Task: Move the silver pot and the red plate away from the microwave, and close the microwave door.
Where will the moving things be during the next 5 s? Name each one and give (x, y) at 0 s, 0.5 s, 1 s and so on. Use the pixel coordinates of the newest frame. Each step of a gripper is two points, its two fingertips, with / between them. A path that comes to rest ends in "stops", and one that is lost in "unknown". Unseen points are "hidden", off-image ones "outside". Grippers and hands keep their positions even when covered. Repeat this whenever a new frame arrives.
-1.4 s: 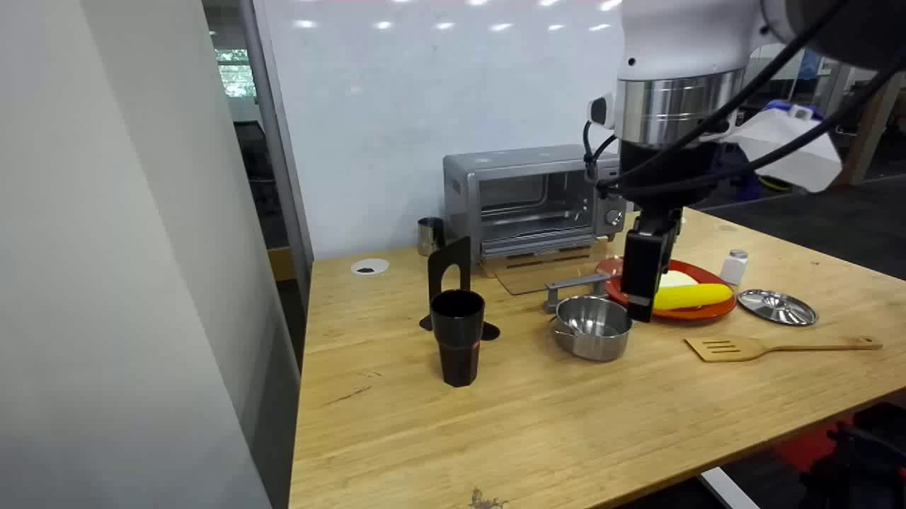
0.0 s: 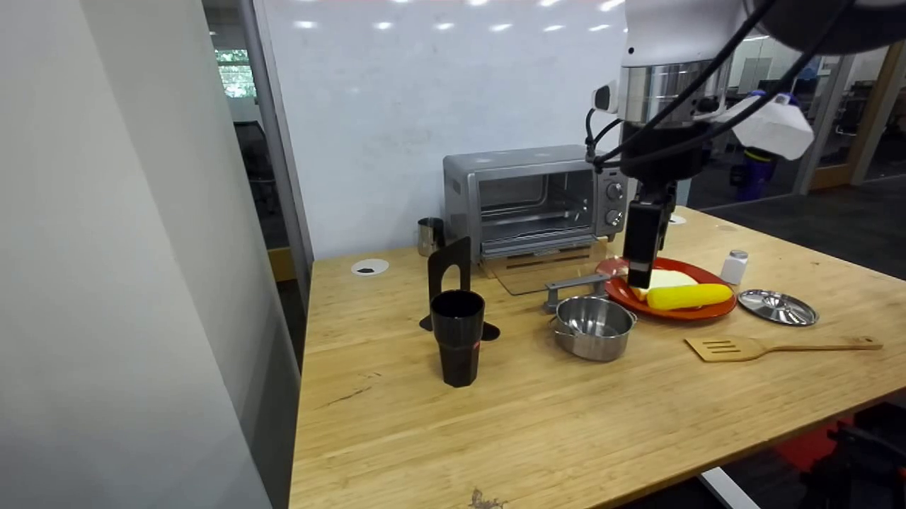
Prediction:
silver pot: (593, 328) (593, 328) (593, 328) (593, 328) (593, 328) (588, 331) (569, 353) (565, 360) (563, 364) stops
black cup: (457, 336) (457, 336) (457, 336) (457, 336) (457, 336) (457, 336) (451, 340) (448, 343) (445, 345) stops
gripper: (654, 249)/(641, 284) (642, 241)/(641, 269) (609, 275)/(615, 304) (589, 305)/(598, 335) (581, 330)/(592, 362) (582, 353)/(597, 389) (578, 382)/(600, 427) (576, 399)/(601, 452) (574, 388)/(595, 441) (576, 392)/(597, 447) (568, 358)/(585, 410)

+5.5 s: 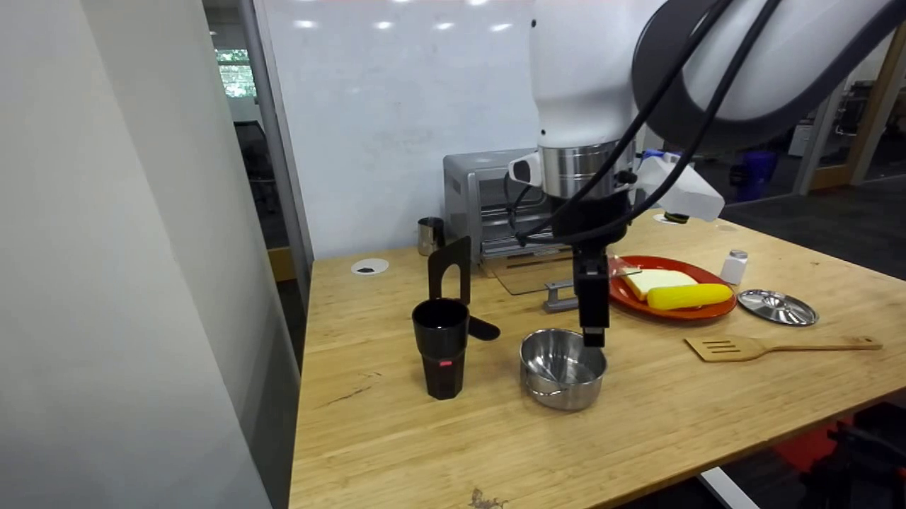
gripper: (590, 301)/(596, 345) (617, 273)/(611, 305) (627, 287)/(622, 303) (625, 302)/(624, 305) (628, 315)/(628, 315) (630, 315)/(630, 315) (627, 322)/(627, 322) (631, 320)/(631, 320) (647, 316)/(647, 316) (667, 308)/(667, 308) (682, 299)/(682, 299)

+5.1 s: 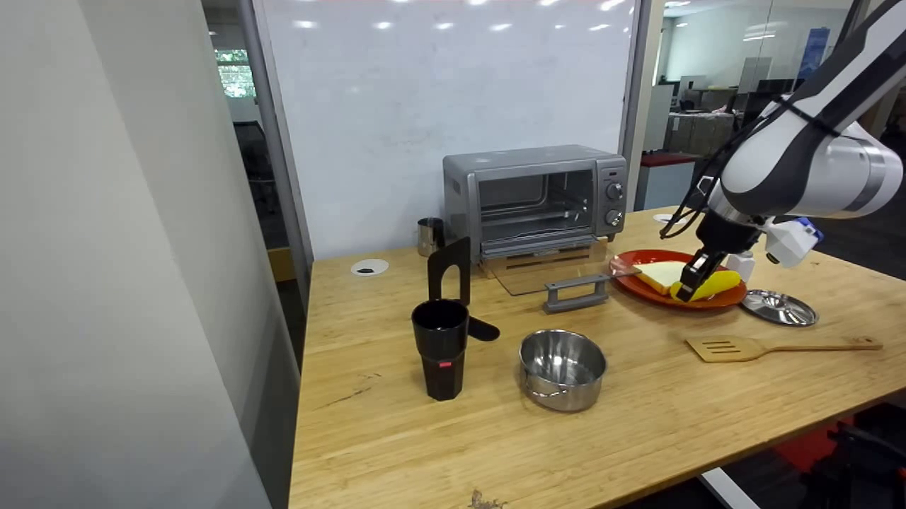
gripper: (684, 298)/(684, 298) (663, 306)/(663, 306) (665, 312)/(665, 313) (679, 312)/(679, 312) (699, 308)/(699, 308) (704, 303)/(704, 303) (714, 297)/(714, 297) (688, 317)/(688, 318) (656, 341)/(657, 341) (636, 331)/(636, 331) (624, 329)/(624, 329)

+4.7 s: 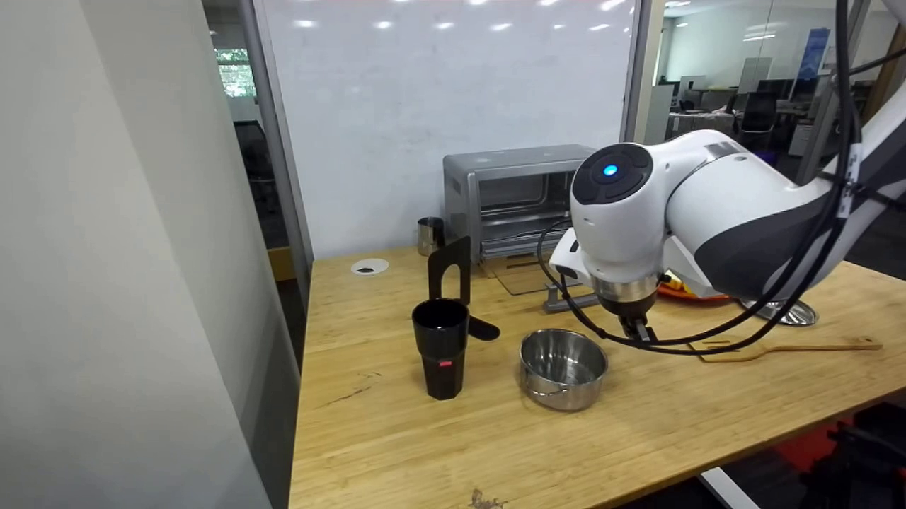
gripper: (632, 331)/(632, 331) (623, 329)/(623, 329) (622, 327)/(622, 327) (618, 300)/(618, 300) (623, 288)/(623, 289) (617, 288)/(617, 288) (601, 292)/(601, 292) (589, 290)/(589, 291) stops

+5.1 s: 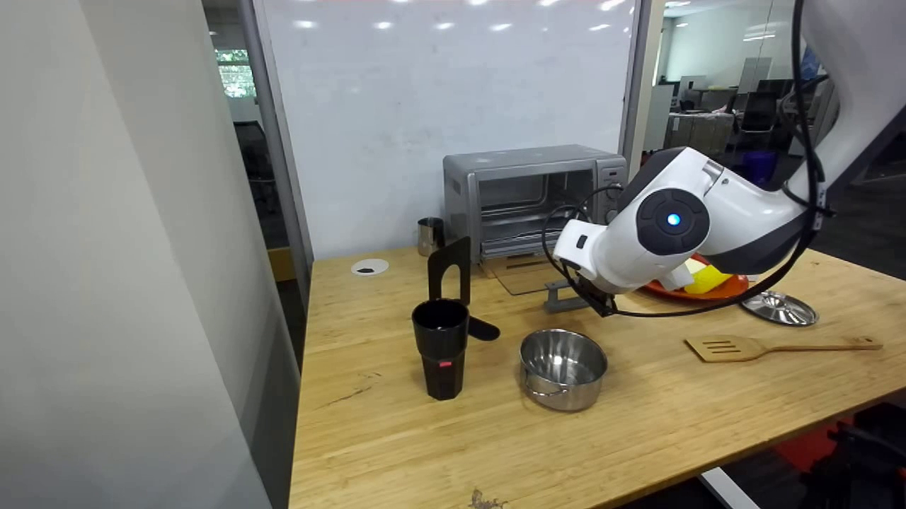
glass oven door with gray handle: (556, 273) (554, 265) (553, 254) (552, 237) (551, 226) (549, 220) (549, 225) (550, 245) (552, 266) stops
gripper: (582, 290)/(582, 291) (579, 283)/(579, 283) (576, 264)/(576, 264) (578, 232)/(578, 233) (576, 214)/(576, 214) (568, 196)/(568, 196) (569, 163)/(569, 163) (561, 199)/(561, 199) (591, 261)/(591, 261) (626, 303)/(626, 304) (607, 303)/(607, 303)

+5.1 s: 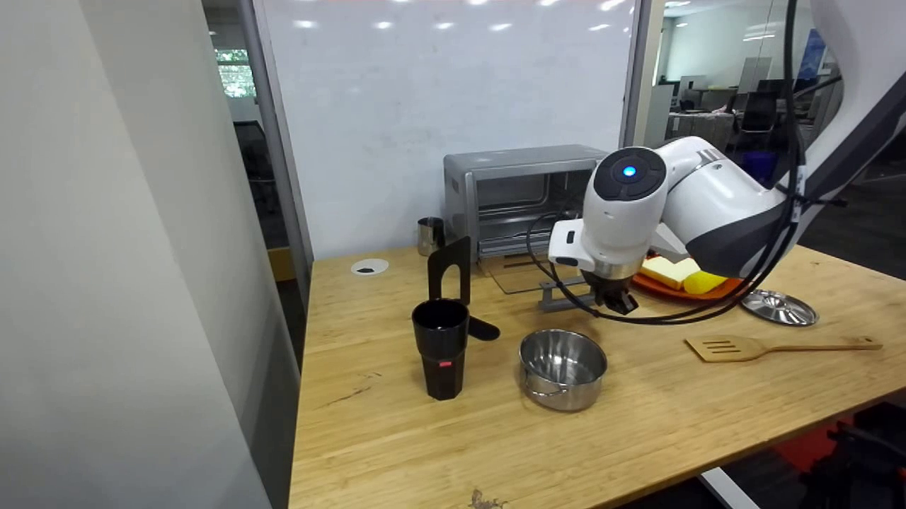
glass oven door with gray handle: (552, 271) (552, 271) (552, 271) (552, 271) (549, 265) (547, 258) (549, 243) (549, 235) (549, 227) (548, 216) (545, 211)
gripper: (602, 301)/(602, 301) (593, 294)/(593, 294) (588, 288)/(588, 288) (586, 289)/(587, 289) (583, 287)/(583, 288) (577, 267)/(577, 267) (581, 236)/(581, 236) (582, 230)/(582, 231) (579, 220)/(579, 221) (577, 199)/(577, 199) (576, 189)/(576, 190)

